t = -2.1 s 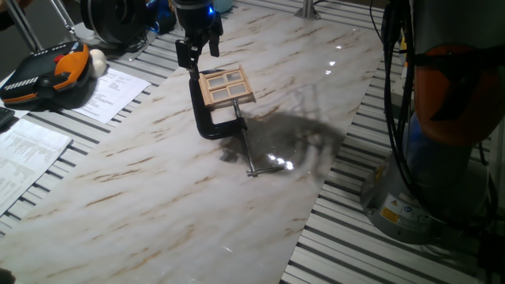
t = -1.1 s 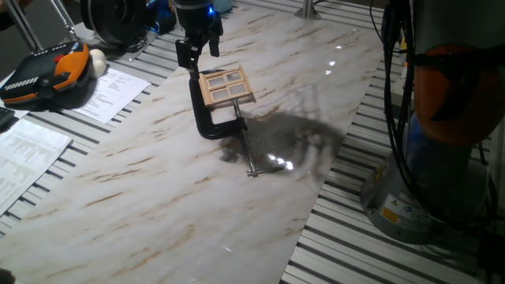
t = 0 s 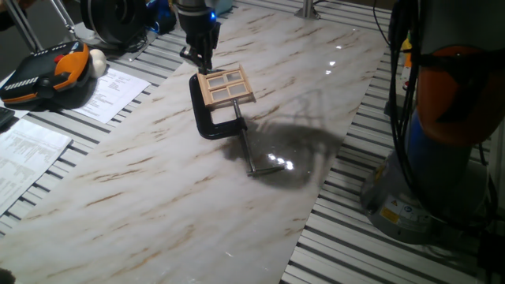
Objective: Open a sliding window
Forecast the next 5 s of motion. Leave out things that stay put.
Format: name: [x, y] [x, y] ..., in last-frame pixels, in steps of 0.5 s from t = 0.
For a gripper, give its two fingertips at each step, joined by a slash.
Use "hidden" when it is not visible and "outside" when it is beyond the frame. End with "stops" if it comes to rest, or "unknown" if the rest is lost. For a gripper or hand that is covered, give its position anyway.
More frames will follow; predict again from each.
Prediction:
gripper: [204, 70]/[207, 66] [209, 66]/[209, 66] [215, 66]/[215, 66] [221, 68]/[221, 68] [229, 70]/[229, 70] [235, 72]/[235, 72] [240, 73]/[240, 73] stops

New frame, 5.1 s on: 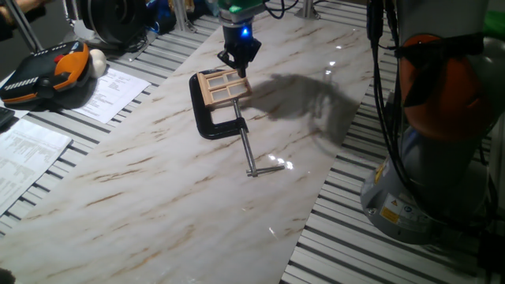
gripper: [241, 75]/[241, 75] [241, 74]/[241, 74] [240, 75]/[240, 75] [242, 75]/[242, 75] [239, 78]/[239, 78] [236, 81]/[236, 81] [234, 82]/[234, 82] [234, 83]/[234, 83] [233, 84]/[233, 84] stops

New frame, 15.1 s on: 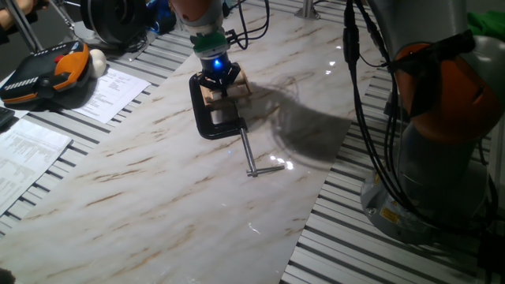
gripper: [223, 93]/[223, 93] [222, 93]/[222, 93] [228, 83]/[228, 83] [237, 84]/[237, 84] [240, 85]/[240, 85] [240, 86]/[240, 86] [240, 87]/[240, 87] [238, 88]/[238, 88] [236, 89]/[236, 89] stops

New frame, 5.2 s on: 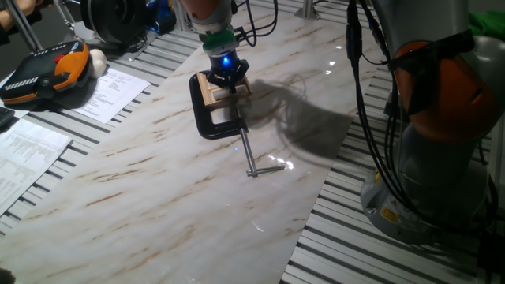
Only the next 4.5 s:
gripper: [232, 90]/[232, 90] [231, 90]/[231, 90] [231, 91]/[231, 91] [231, 91]/[231, 91] [231, 91]/[231, 91] [235, 84]/[235, 84] [238, 79]/[238, 79] [235, 78]/[235, 78] stops

